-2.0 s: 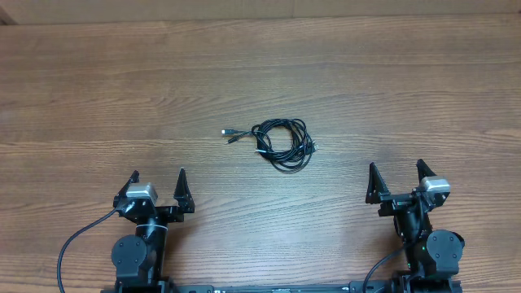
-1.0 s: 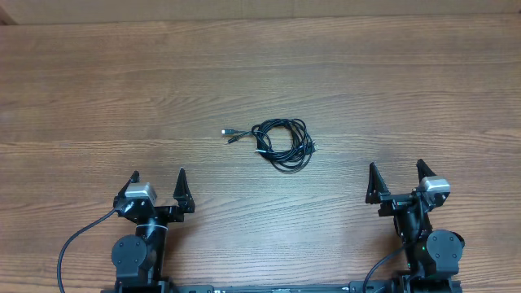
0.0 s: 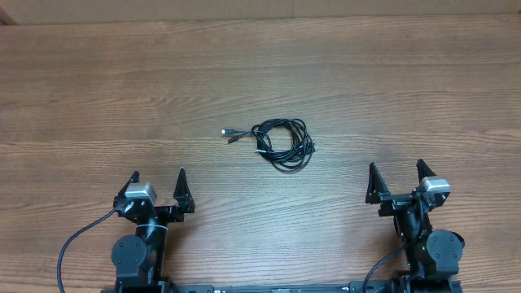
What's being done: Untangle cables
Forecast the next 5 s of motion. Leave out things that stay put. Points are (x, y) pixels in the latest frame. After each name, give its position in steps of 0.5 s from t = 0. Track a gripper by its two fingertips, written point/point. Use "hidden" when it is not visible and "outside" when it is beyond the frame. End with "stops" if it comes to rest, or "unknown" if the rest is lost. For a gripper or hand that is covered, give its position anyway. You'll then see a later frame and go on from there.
robot's left gripper: (139, 173)/(181, 170) (139, 173)/(180, 170) (139, 173)/(181, 170) (139, 173)/(180, 170) (139, 173)/(180, 170) (138, 171)/(180, 169) (134, 161)/(186, 174) (97, 213)/(170, 237) (139, 151)/(196, 183) (173, 147)/(211, 149) (186, 152)/(219, 139)
robot's right gripper: (374, 166)/(417, 161) (374, 166)/(417, 161) (374, 166)/(417, 161) (374, 166)/(417, 161) (374, 166)/(417, 161) (374, 165)/(417, 161) (365, 174)/(410, 156) (399, 222)/(461, 194) (403, 198)/(462, 174) (362, 152)/(399, 144) (339, 132)/(367, 144)

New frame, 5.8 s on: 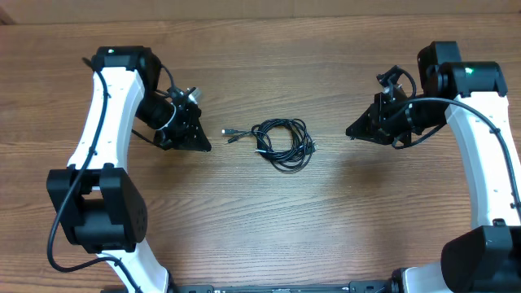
coiled black cable bundle: (280, 144) (280, 144) (280, 144) (280, 144) (280, 144) (280, 144) (280, 144) (279, 144) (271, 151) (258, 163) (251, 171)
robot's left gripper: (211, 148)/(211, 148) (233, 147)/(236, 146) (242, 144)/(242, 144) (260, 152)/(262, 152) (244, 150)/(249, 150) (235, 148)/(240, 148) (233, 155)/(239, 154) (237, 157)/(239, 157) (235, 148)/(236, 148) (222, 145)/(228, 144) (216, 151)/(228, 149)
robot's right gripper: (349, 134)/(349, 134) (334, 136)/(336, 137) (325, 118)/(333, 122) (314, 125)/(327, 131) (313, 125)/(326, 134) (310, 133)/(321, 141) (310, 134)/(315, 137) (302, 143)/(307, 148) (293, 161)/(293, 161) (262, 188)/(262, 188) (256, 170)/(271, 176)

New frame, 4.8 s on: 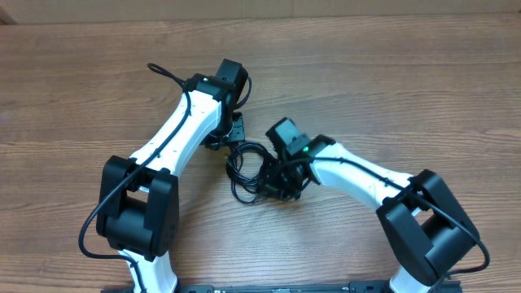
robot's left gripper: (218, 143)/(228, 142) (217, 169)/(228, 168) (230, 174)/(230, 174) (227, 172)/(228, 172) (226, 177)/(229, 178) (225, 165)/(236, 164) (222, 161)/(231, 160) (221, 160)/(230, 159) (221, 161)/(230, 159) (225, 161)/(226, 161) (223, 164)/(228, 163)
robot's right gripper: (259, 193)/(261, 194) (268, 161)/(284, 167) (271, 163)/(278, 165) (276, 168)/(276, 168) (271, 176)/(271, 176) (267, 174)/(271, 176) (267, 173)/(271, 174) (265, 168)/(272, 171) stops

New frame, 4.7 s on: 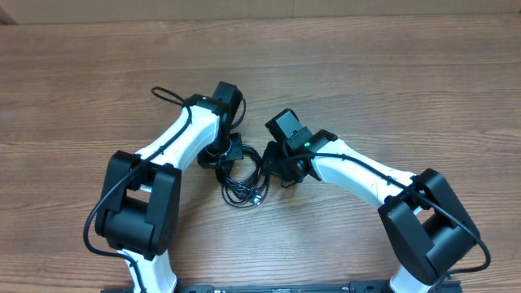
coiled black cable bundle: (242, 176) (242, 176) (242, 176) (242, 176) (243, 176) (246, 177) (247, 177) (247, 177) (246, 181) (246, 185) (247, 188)
robot's left gripper: (225, 165)/(226, 165) (220, 164)/(229, 163) (209, 161)/(219, 160) (214, 154)/(219, 153) (222, 158)/(223, 158) (222, 163)/(228, 162) (222, 163)/(230, 162) (229, 160)/(230, 160) (227, 166)/(227, 166) (228, 164)/(229, 164) (243, 170)/(243, 169)

